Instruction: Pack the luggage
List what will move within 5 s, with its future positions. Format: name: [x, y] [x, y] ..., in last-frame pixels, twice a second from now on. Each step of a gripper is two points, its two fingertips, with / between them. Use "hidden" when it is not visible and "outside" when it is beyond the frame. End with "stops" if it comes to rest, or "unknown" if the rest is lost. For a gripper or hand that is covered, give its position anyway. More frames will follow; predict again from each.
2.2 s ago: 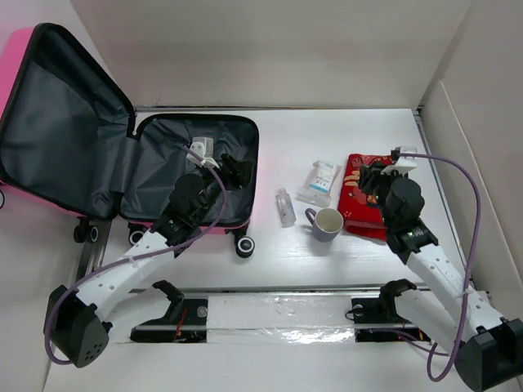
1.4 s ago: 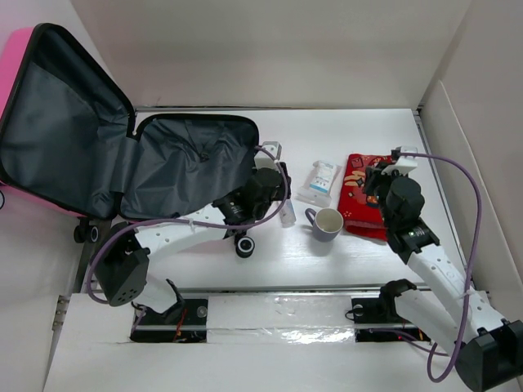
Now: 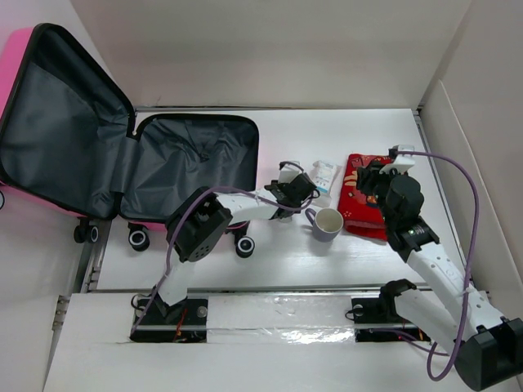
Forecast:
small clear bottle: [285, 206] hidden [234, 163] [234, 178] [234, 178] [234, 178] hidden hidden [234, 178] stops
white and blue plastic packet: [320, 183] [320, 183] [320, 183] [320, 183] [320, 183] [320, 183] [309, 172] [291, 153] [225, 154] [195, 186] [195, 186]
robot's left gripper: [280, 203]/[289, 204] [250, 132]/[260, 129] [231, 168]/[240, 166] [227, 173]/[243, 170] [262, 142]/[269, 141] [313, 171]/[325, 174] [317, 173]/[322, 174] [311, 161]/[311, 161] [197, 146]/[211, 140] [263, 163]/[267, 163] [318, 214]/[329, 220]
robot's right gripper: [359, 165]/[370, 166] [356, 165]/[370, 166] [355, 165]/[368, 166] [357, 166]/[365, 166] [360, 167]/[361, 167] [373, 163]/[380, 164] [371, 164]/[377, 164] [367, 164]/[373, 165] stops

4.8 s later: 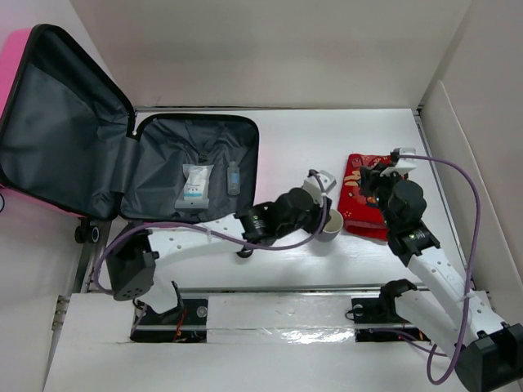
purple mug: [326, 224] [326, 224] [326, 224] [316, 204] [247, 149] [179, 141] [172, 148] [166, 147] hidden hidden [162, 180]
robot's left gripper: [321, 211]/[327, 215] [314, 208]/[326, 213] [319, 207]/[326, 213] [322, 207]/[322, 207] [221, 125]/[221, 125] [166, 151]/[167, 151] [159, 150]/[160, 150] [154, 155]/[154, 155] [150, 159]/[165, 152] [251, 129]/[251, 129] [317, 179]/[331, 183]
robot's right gripper: [363, 165]/[363, 165] [364, 165]/[366, 165] [365, 164]/[368, 165] [367, 164]/[370, 164] [367, 164]/[370, 164] [366, 165]/[369, 165] [365, 165]/[368, 165] [364, 165]/[368, 165] [366, 165]/[369, 165] [371, 169]/[371, 169] [398, 171]/[420, 184]

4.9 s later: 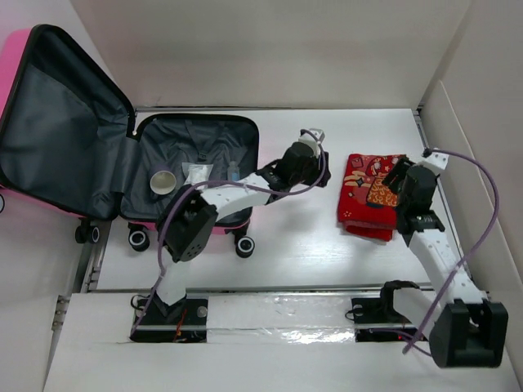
folded red patterned cloth: [374, 196] [374, 196] [347, 187] [342, 185] [342, 185] [319, 172] [268, 153] [219, 156] [200, 167] stops
robot's left gripper: [316, 172]/[328, 174] [316, 180]/[334, 184] [305, 179]/[325, 182] [300, 185]/[321, 187] [316, 177]/[322, 177] [316, 173]/[317, 173] [253, 121]/[253, 121] [176, 159]/[177, 159] [161, 146]/[171, 141] [102, 173]/[102, 173] [79, 227]/[91, 208]
robot's right gripper: [394, 169]/[412, 178] [393, 187]/[411, 203] [358, 179]/[373, 189] [367, 159]/[387, 169] [361, 160]/[382, 165] [348, 170]/[371, 169] [349, 176]/[372, 176] [345, 177]/[368, 177] [355, 177]/[356, 177] [350, 176]/[353, 176] [331, 180]/[339, 178]

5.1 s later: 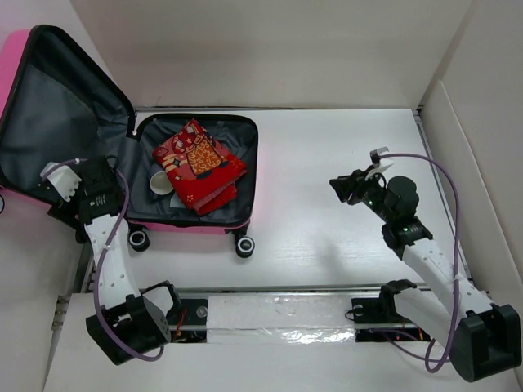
pink suitcase: [121, 147] [121, 147] [131, 145] [170, 155] [184, 166] [185, 167] [187, 167] [187, 167] [221, 169] [262, 172] [272, 172]
robot's left gripper: [72, 223]/[84, 203] [55, 208]/[60, 199] [88, 189]/[88, 189] [156, 190]/[163, 190] [256, 211]/[274, 226] [155, 121]/[168, 115] [99, 146]/[108, 137] [100, 161]/[107, 151] [136, 151]/[142, 142] [192, 205]/[199, 198] [210, 205]/[215, 202]
robot's right gripper: [329, 180]/[337, 177] [328, 180]/[336, 178] [331, 180]/[339, 178] [331, 181]/[340, 179] [333, 181]/[339, 180] [332, 182]/[332, 182] [328, 181]/[328, 181] [328, 182]/[328, 182] [335, 179]/[336, 179] [347, 171]/[357, 171] [332, 149]/[342, 149]

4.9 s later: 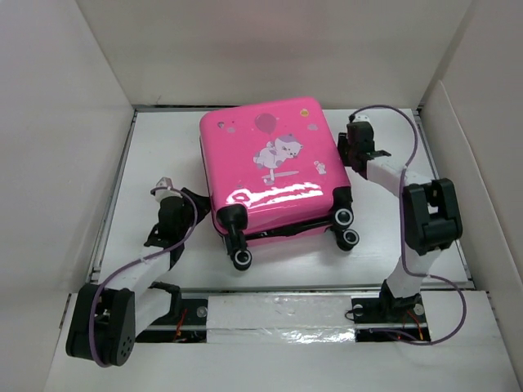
robot's left gripper: [204, 205]/[209, 200] [241, 237]/[249, 236] [236, 230]/[251, 230] [216, 155]/[221, 152] [183, 125]/[189, 119] [196, 150]/[200, 144] [202, 182]/[204, 180] [243, 222]/[246, 222] [253, 236]/[260, 234] [248, 232]/[254, 231] [267, 250]/[270, 251]
robot's right gripper: [337, 157]/[347, 158] [301, 115]/[318, 113] [324, 106]/[333, 105] [351, 169]/[351, 169] [350, 185]/[350, 185] [341, 188]/[341, 188] [337, 157]/[337, 157] [313, 114]/[319, 113] [268, 99]/[283, 94] [327, 148]/[327, 148] [349, 208]/[349, 208]

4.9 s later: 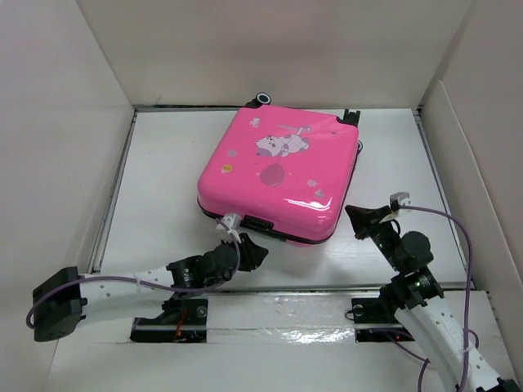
pink suitcase: [279, 173] [280, 173] [281, 166] [281, 163] [281, 163] [282, 160] [284, 155] [285, 159] [289, 165] [294, 165] [303, 163]
robot's left gripper: [262, 248]/[265, 248] [264, 229]/[271, 229] [241, 210]/[250, 209] [242, 197]/[251, 196] [263, 227]/[270, 228] [279, 217]/[289, 219] [279, 212]/[289, 214] [242, 192]/[254, 191] [220, 196]/[228, 192] [228, 188]/[229, 188] [233, 185]/[239, 182]
robot's right gripper: [346, 204]/[346, 204] [341, 221]/[341, 221] [330, 222]/[336, 220] [324, 218]/[333, 214] [326, 210]/[328, 209] [320, 223]/[320, 223] [313, 232]/[313, 232] [299, 230]/[299, 230] [296, 247]/[296, 247] [294, 247]/[294, 247] [299, 246]/[302, 244]

